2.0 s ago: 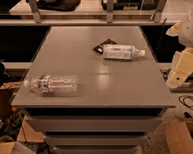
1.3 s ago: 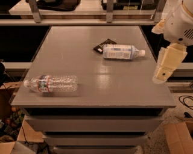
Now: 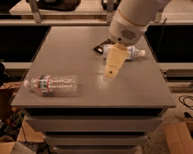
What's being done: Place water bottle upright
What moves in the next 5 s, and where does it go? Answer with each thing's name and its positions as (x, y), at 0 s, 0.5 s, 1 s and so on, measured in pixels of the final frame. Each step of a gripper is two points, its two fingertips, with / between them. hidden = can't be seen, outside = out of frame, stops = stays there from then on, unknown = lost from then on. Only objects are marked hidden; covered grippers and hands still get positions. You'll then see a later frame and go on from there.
clear plastic water bottle: (52, 84) (52, 84) (52, 84) (52, 84) (52, 84) (52, 84) (52, 84) (51, 83) (50, 81) (46, 71) (39, 62)
robot gripper: (108, 80)/(111, 34) (86, 85)/(92, 41) (67, 91)/(79, 49) (53, 96)/(70, 57) (45, 98)/(62, 62) (40, 99)/(55, 66) (36, 100)/(48, 69) (36, 94)/(46, 72) (37, 89)/(43, 74) (35, 77)/(40, 63) (29, 66)/(35, 53)

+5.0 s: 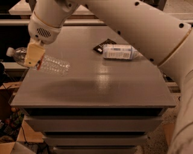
clear plastic water bottle: (39, 62) (35, 58) (34, 57) (35, 57) (36, 58) (35, 59) (35, 59) stops
robot gripper: (29, 66)/(35, 53) (25, 61)/(29, 47) (24, 59)/(27, 45) (26, 59)/(29, 45) (27, 58)/(30, 45) (27, 59)/(30, 46) (27, 59)/(30, 46) (27, 60)/(30, 47) (27, 60)/(31, 46) (27, 60)/(31, 46) (29, 64)/(34, 43)

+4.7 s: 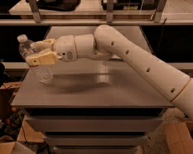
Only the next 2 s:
robot gripper: (27, 60)/(31, 46) (30, 66)/(35, 42) (33, 72)/(40, 38) (39, 70)/(42, 35) (47, 68)/(46, 33)

